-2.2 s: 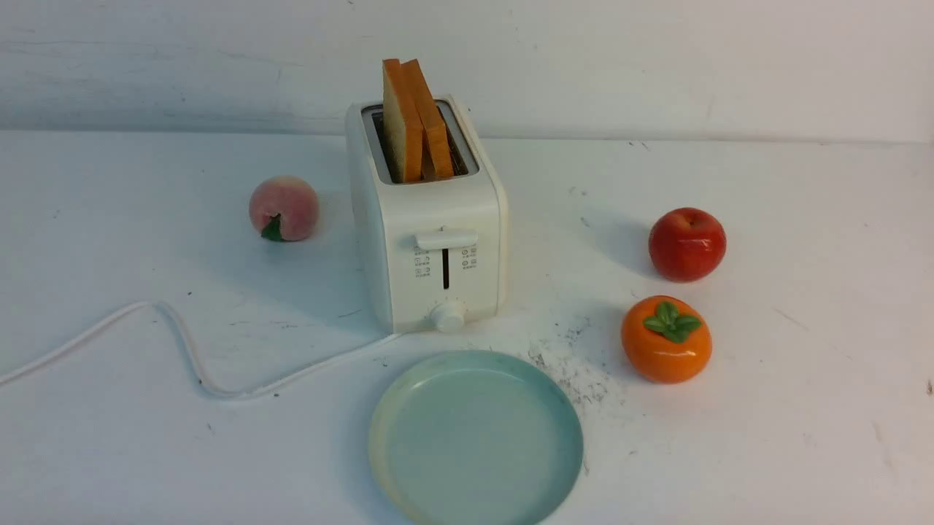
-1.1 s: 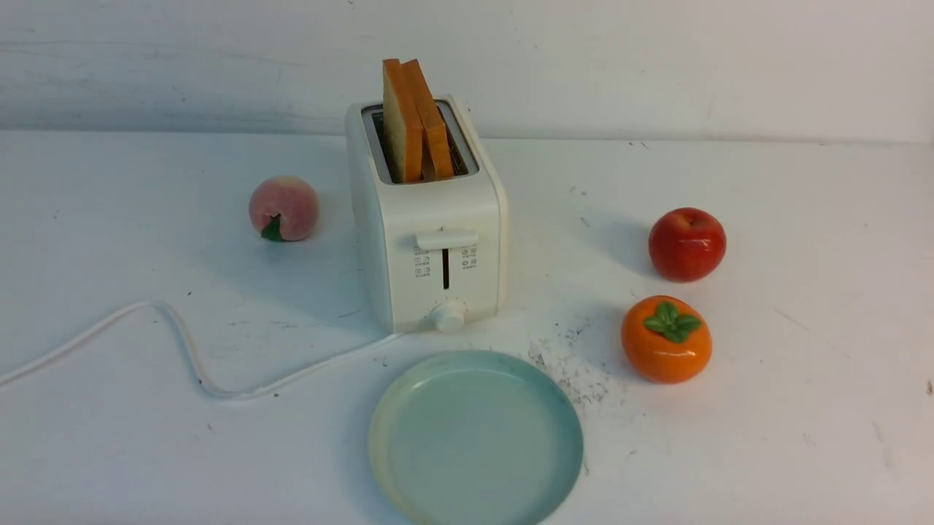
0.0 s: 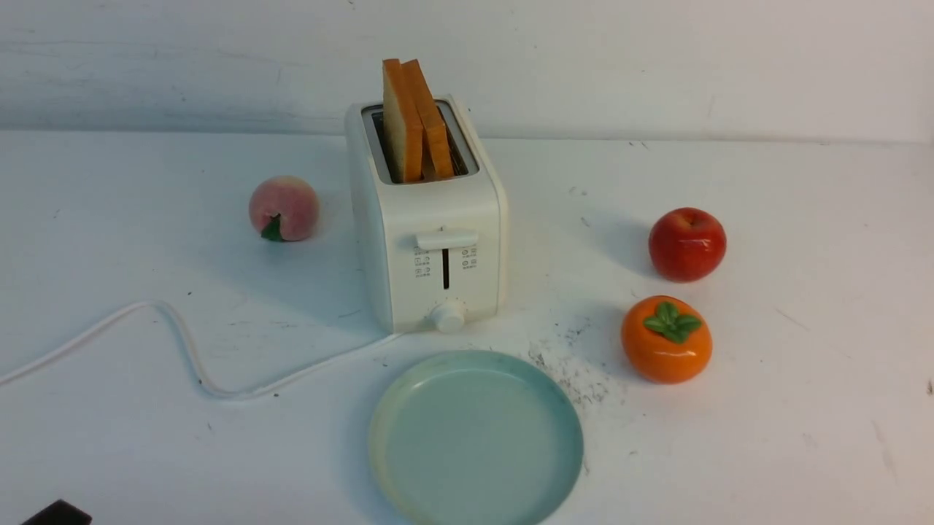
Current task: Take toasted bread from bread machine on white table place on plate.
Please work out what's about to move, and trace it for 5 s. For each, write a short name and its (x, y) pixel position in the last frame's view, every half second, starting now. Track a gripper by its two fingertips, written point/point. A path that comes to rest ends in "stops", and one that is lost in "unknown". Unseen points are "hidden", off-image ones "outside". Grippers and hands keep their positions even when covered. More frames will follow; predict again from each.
robot's left gripper: outside/(72, 522) (56, 515)/(42, 487) (54, 503)/(54, 503) (31, 350)/(31, 350) (222, 401)/(222, 401) (219, 405)/(219, 405) (218, 398)/(219, 397) stops
robot's right gripper: outside outside outside (631, 257)/(632, 257) (437, 150)/(442, 148) (414, 133)/(455, 112) (421, 149)/(462, 129) (410, 147)/(451, 126) (407, 149)/(445, 125) (420, 140)/(432, 131) (423, 140)/(435, 131)

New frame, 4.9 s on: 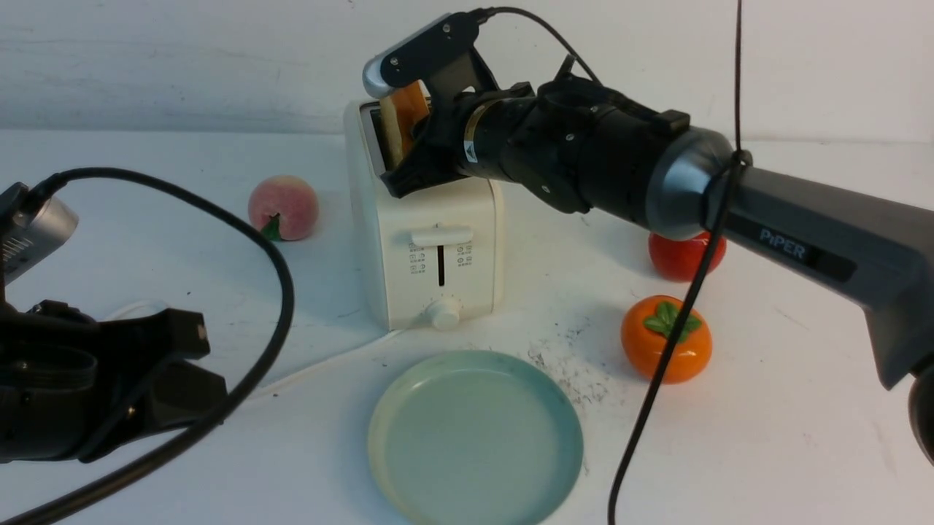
toasted bread slice: (426, 130) (428, 130) (436, 131) (436, 129) (436, 127) (449, 234) (462, 341) (470, 426) (454, 423) (445, 425) (457, 432)
robot's left gripper: (215, 400)/(221, 397) (215, 402)/(222, 398) (214, 407)/(223, 402) (213, 408)/(224, 402) (212, 411)/(225, 404) (211, 412)/(225, 404) (205, 412)/(221, 405) stops
robot's right gripper: (422, 139)/(434, 131) (421, 146)/(445, 128) (438, 150)/(462, 126) (437, 146)/(462, 127) (448, 135)/(459, 129) outside (654, 212)/(669, 208) (481, 404)/(492, 401) (472, 402)/(482, 399) (462, 412)/(475, 408) (466, 418)/(498, 406)

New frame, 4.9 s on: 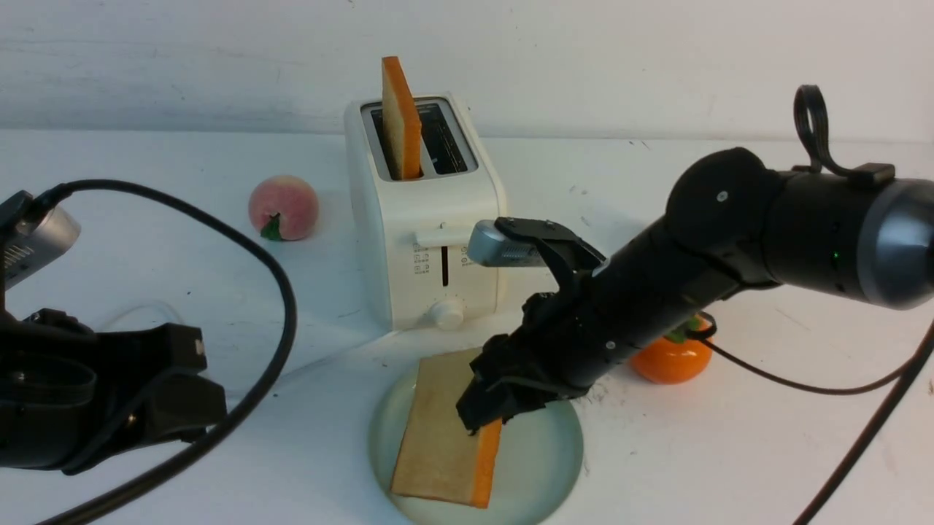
toasted bread slice: (451, 429) (482, 446) stops
toasted bread slice: (401, 127) (401, 127) (401, 127) (401, 127) (401, 127) (401, 127) (401, 127) (401, 127) (398, 127) (346, 54) (440, 305)
robot's left gripper: (200, 416)/(220, 406) (199, 414)/(220, 404) (196, 378)/(219, 367) (216, 307)/(216, 307) (297, 191)/(297, 191) (371, 156)/(372, 156) (390, 107)/(439, 104) (400, 119)/(448, 122) (410, 138)/(421, 140) outside (392, 265)/(410, 265)
robot's right gripper: (461, 416)/(489, 407) (524, 422)/(577, 393) (625, 331)/(659, 312) (792, 332)/(792, 332) (913, 488)/(914, 488) (901, 486)/(902, 486) (900, 486)/(903, 485) (896, 480)/(901, 478) (897, 485)/(904, 482) (891, 490)/(900, 487) (890, 488)/(899, 485)

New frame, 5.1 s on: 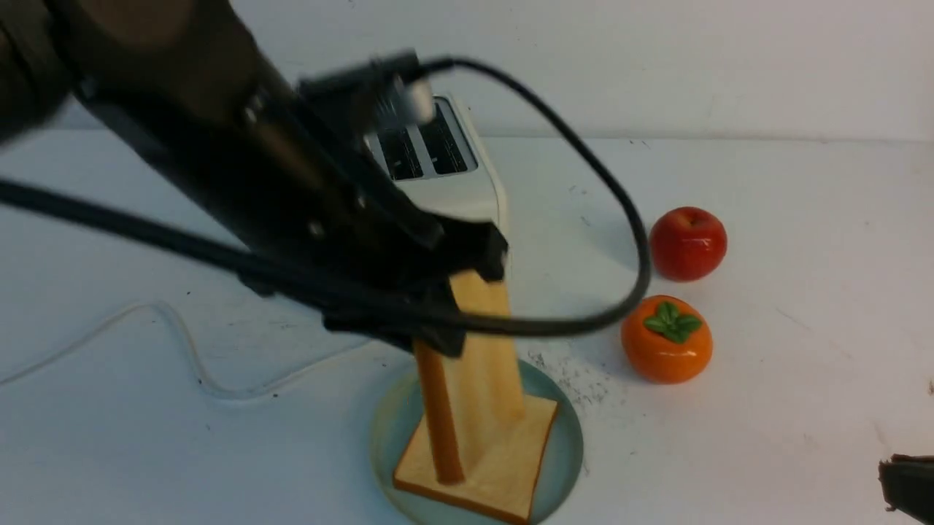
toasted bread slice: (477, 446) (477, 446) (478, 446) (481, 446) (476, 446) (443, 441) stops
toasted bread slice: (468, 372) (499, 381) (505, 399) (510, 413) (498, 414) (443, 414) (437, 417) stops
pale green plate: (476, 440) (476, 440) (476, 440) (479, 440) (476, 440) (454, 435) stops
robot's left gripper: (431, 334)/(447, 333) (478, 385)/(491, 383) (493, 396)/(506, 393) (474, 416)/(493, 414) (443, 423)/(486, 422) (364, 426)/(410, 424) (353, 423)/(406, 421) (304, 426)/(379, 432) (340, 339)/(358, 341) (368, 332)/(368, 332) (359, 328)/(359, 328)
robot's right gripper: (888, 487)/(897, 483) (884, 487)/(893, 484) (884, 488)/(893, 484) (886, 496)/(898, 492) (886, 496)/(898, 492) (886, 497)/(898, 492) (885, 498)/(899, 492) (885, 498)/(899, 492) outside outside outside

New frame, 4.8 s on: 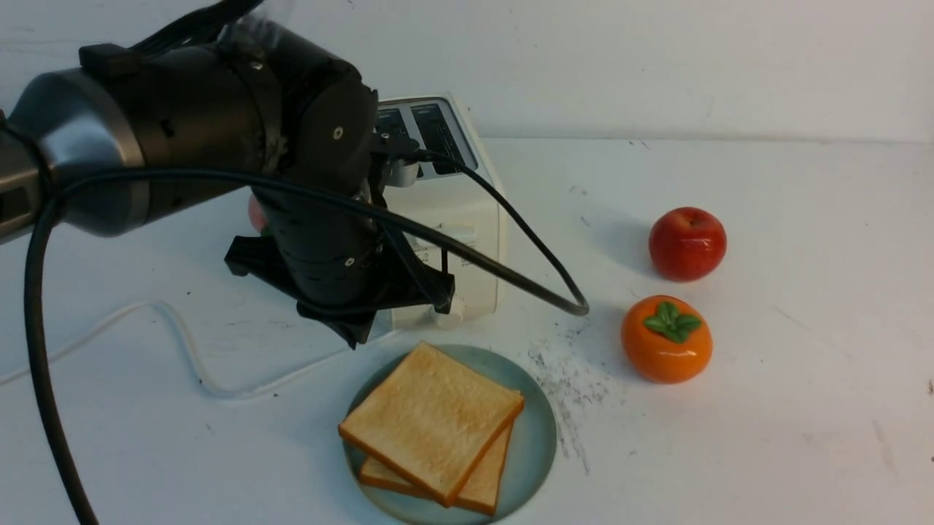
robot's left gripper: (361, 329)/(361, 329) (358, 328)/(358, 328) (356, 321)/(356, 321) (333, 307)/(333, 307) (282, 222)/(282, 222) (141, 378)/(141, 378) (72, 441)/(72, 441) (89, 477)/(89, 477) outside outside outside

